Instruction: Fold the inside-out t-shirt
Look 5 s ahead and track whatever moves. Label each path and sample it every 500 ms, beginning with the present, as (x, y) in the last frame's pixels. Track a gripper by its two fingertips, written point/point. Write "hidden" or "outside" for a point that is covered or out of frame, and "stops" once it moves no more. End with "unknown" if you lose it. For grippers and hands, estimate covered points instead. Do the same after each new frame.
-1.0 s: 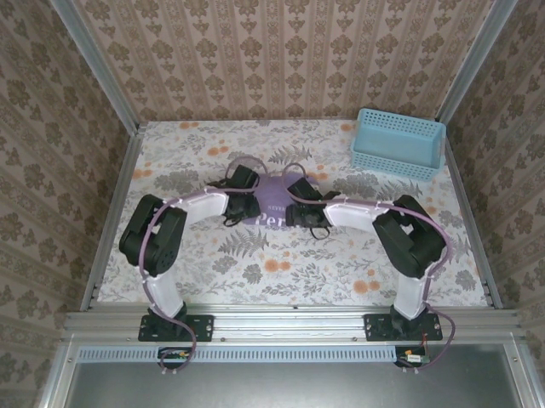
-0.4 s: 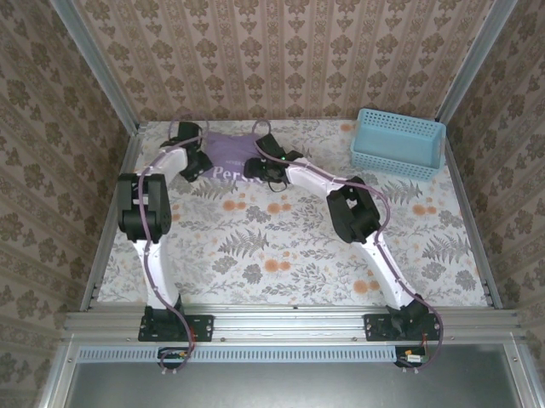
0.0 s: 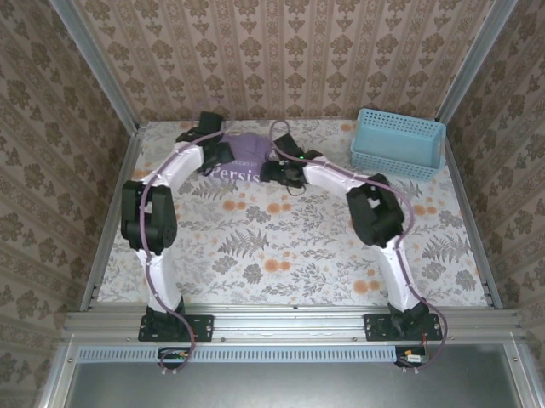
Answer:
purple t-shirt: (238, 157) (232, 156) (169, 157) stops
robot's left gripper: (205, 164)/(224, 157) (225, 166)/(244, 164) (167, 169)/(185, 162) (156, 158)/(185, 150) (147, 198)/(177, 189) (162, 199)/(192, 197) (164, 193)/(193, 192) stops
robot's right gripper: (266, 175)/(287, 179) (308, 195)/(332, 199) (361, 209)/(389, 220) (368, 209)/(399, 220) (382, 191)/(414, 200) (378, 191)/(409, 196) (372, 190)/(401, 193) (367, 189)/(396, 190) stops

